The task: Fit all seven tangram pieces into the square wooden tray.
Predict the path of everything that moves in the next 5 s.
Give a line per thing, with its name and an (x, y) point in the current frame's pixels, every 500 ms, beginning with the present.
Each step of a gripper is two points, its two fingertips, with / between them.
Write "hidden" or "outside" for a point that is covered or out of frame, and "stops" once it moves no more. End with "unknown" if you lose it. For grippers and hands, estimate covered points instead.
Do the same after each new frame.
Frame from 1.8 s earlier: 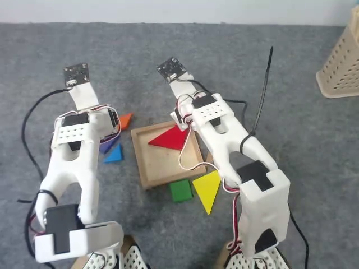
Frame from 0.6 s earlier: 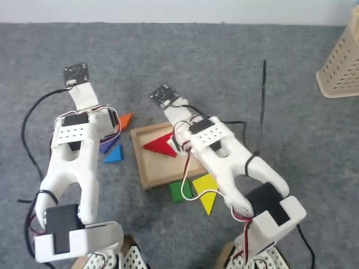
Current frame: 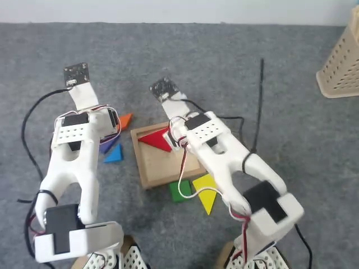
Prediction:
yellow triangle: (208, 188) (208, 188) (208, 188) (208, 188) (208, 188) (208, 188) (208, 188) (208, 187) (230, 180) (237, 179) (237, 179)
green square: (181, 191) (181, 191) hidden hidden hidden hidden hidden hidden (182, 189) (173, 189) hidden
right gripper: (180, 145)/(185, 141) (177, 145)/(182, 142) (179, 169)/(183, 166) (180, 194)/(184, 190) (182, 211)/(186, 207) (187, 200)/(192, 196) (185, 195)/(190, 192) (179, 196)/(183, 192) (202, 183)/(207, 180) (180, 189)/(185, 186) (167, 201)/(172, 197)

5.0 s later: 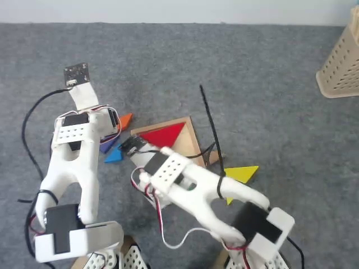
red triangle: (164, 137) (163, 136) (163, 136) (163, 136) (165, 137) (172, 142) (176, 144) stops
square wooden tray: (168, 152) (168, 151) (168, 151) (168, 151) (169, 152) (176, 158) (179, 160) stops
yellow triangle: (237, 179) (240, 178) (245, 177) (250, 176) (254, 175) (255, 176) (256, 176) (256, 176) (256, 176) (256, 176) (257, 173)
green square: hidden (213, 179) (221, 176) (229, 172) (235, 169) stops
right gripper: (167, 201)/(172, 197) (195, 183)/(200, 180) (193, 171)/(198, 168) (192, 159)/(197, 156) (193, 150)/(198, 148) (202, 154)/(208, 152) (218, 155)/(224, 153) (245, 165)/(251, 165) (255, 171)/(261, 171) (250, 170)/(257, 169) (249, 166)/(259, 166)

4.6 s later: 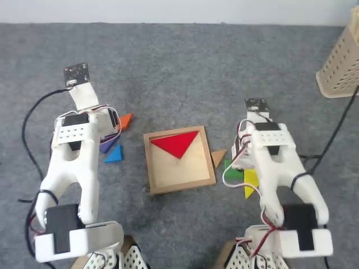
yellow triangle: (256, 176) (258, 173) (259, 170) (262, 166) (262, 166) (261, 166) (259, 165) (258, 166) (258, 166) (258, 166) (260, 159)
right gripper: (248, 169)/(256, 169) (250, 165)/(260, 166) (251, 162)/(265, 163) (251, 156)/(271, 159) (250, 152)/(277, 157) (249, 153)/(276, 156) (249, 153)/(276, 156) (248, 144)/(276, 149) (245, 150)/(276, 155) (242, 159)/(275, 165) (246, 152)/(276, 152)

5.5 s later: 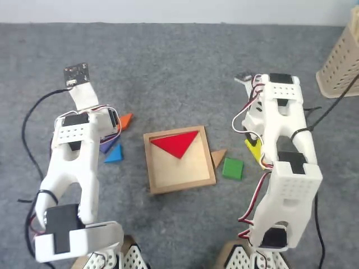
yellow triangle: (265, 150) (263, 148) (262, 149) (262, 152) (261, 152) (261, 153) (261, 156) (261, 159) (261, 162) (262, 165) (262, 166)
right gripper: (254, 145)/(276, 141) (247, 142)/(274, 140) (243, 142)/(272, 141) (245, 145)/(272, 142) (241, 149)/(268, 143) (240, 152)/(267, 145) (244, 150)/(270, 146) (247, 149)/(273, 147) (247, 159)/(270, 153) (246, 166)/(267, 156) (243, 164)/(265, 154)

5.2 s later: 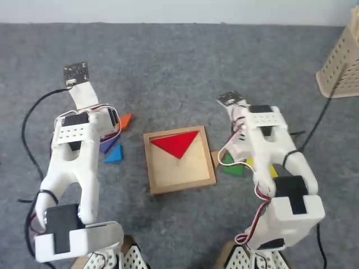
yellow triangle: (263, 167) (263, 167) (263, 166) (263, 165) (263, 164) (263, 164) (261, 155) (220, 146) (204, 148) (200, 150) (200, 151)
right gripper: (242, 163)/(264, 153) (238, 162)/(260, 152) (247, 164)/(268, 154) (244, 170)/(266, 158) (243, 167)/(265, 158) (243, 166)/(265, 158) (243, 155)/(263, 149) (206, 149)/(225, 141) (187, 150)/(206, 143) (181, 149)/(203, 145) (180, 147)/(203, 146)

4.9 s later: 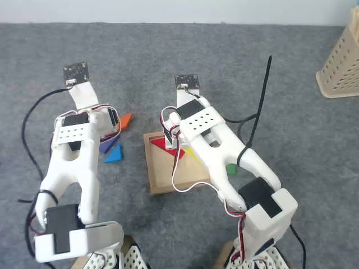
right gripper: (180, 147)/(203, 146) (179, 147)/(204, 145) (209, 140)/(232, 136) (210, 152)/(223, 148) (209, 148)/(220, 144) (197, 163)/(207, 157) (218, 155)/(228, 151) (232, 149)/(244, 146) (222, 150)/(233, 147) (212, 151)/(223, 147) (226, 147)/(237, 144)

